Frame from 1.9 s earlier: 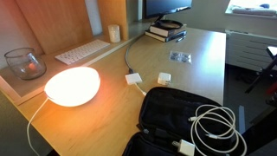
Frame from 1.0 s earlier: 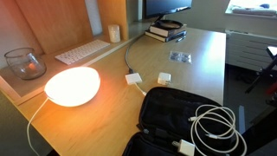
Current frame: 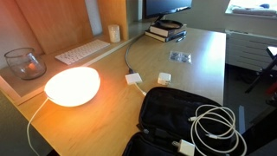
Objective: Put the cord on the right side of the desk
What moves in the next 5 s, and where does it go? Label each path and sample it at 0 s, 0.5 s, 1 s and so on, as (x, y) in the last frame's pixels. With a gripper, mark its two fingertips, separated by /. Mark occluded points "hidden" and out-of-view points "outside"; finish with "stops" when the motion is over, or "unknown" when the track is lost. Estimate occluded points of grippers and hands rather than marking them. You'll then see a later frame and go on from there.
black robot gripper: outside outside outside outside outside outside outside (257, 28)/(275, 37) (251, 31)/(275, 39) (235, 39)/(275, 48) (229, 43)/(275, 53)

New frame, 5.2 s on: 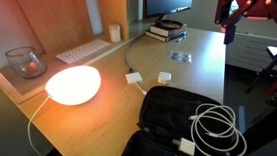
white charging cord: (217, 130) (217, 130) (217, 130) (219, 131) (219, 132) (216, 117) (214, 102) (213, 87) (233, 68) (235, 67) (229, 71)
black robot gripper: (228, 43)/(275, 54) (223, 72)/(275, 88) (218, 101)/(273, 122) (213, 114)/(259, 139) (220, 119)/(242, 135) (224, 104)/(240, 115) (229, 89)/(238, 95) (234, 73)/(237, 75) (257, 49)/(261, 51) (259, 50)/(263, 51) (250, 58)/(253, 59)

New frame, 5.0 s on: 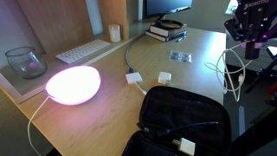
white charging cord: (229, 71) (226, 65) (218, 65) (218, 65) (218, 65) (210, 51) (201, 33) (193, 19) (192, 14) (191, 10) (192, 11)
black robot gripper: (250, 58)/(253, 59) (247, 53)/(250, 53) (238, 54)/(241, 55) (238, 55)/(241, 56) (238, 55)/(241, 56) (227, 41)/(229, 42) (214, 25)/(216, 26) (203, 11)/(205, 12) (201, 6)/(204, 6) (200, 0)/(202, 0) (200, 0)/(203, 0)

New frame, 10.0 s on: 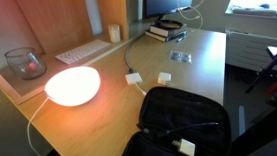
white charging cord: (191, 12) (180, 47) stops
black robot gripper: (200, 0)/(202, 0) (192, 0)/(203, 0) (191, 0)/(203, 3) (191, 0)/(203, 7) (191, 0)/(203, 7) (190, 0)/(202, 8) (189, 2)/(201, 12) (188, 8)/(200, 19) (187, 14)/(199, 25) (183, 16)/(194, 28) (177, 22)/(190, 35)

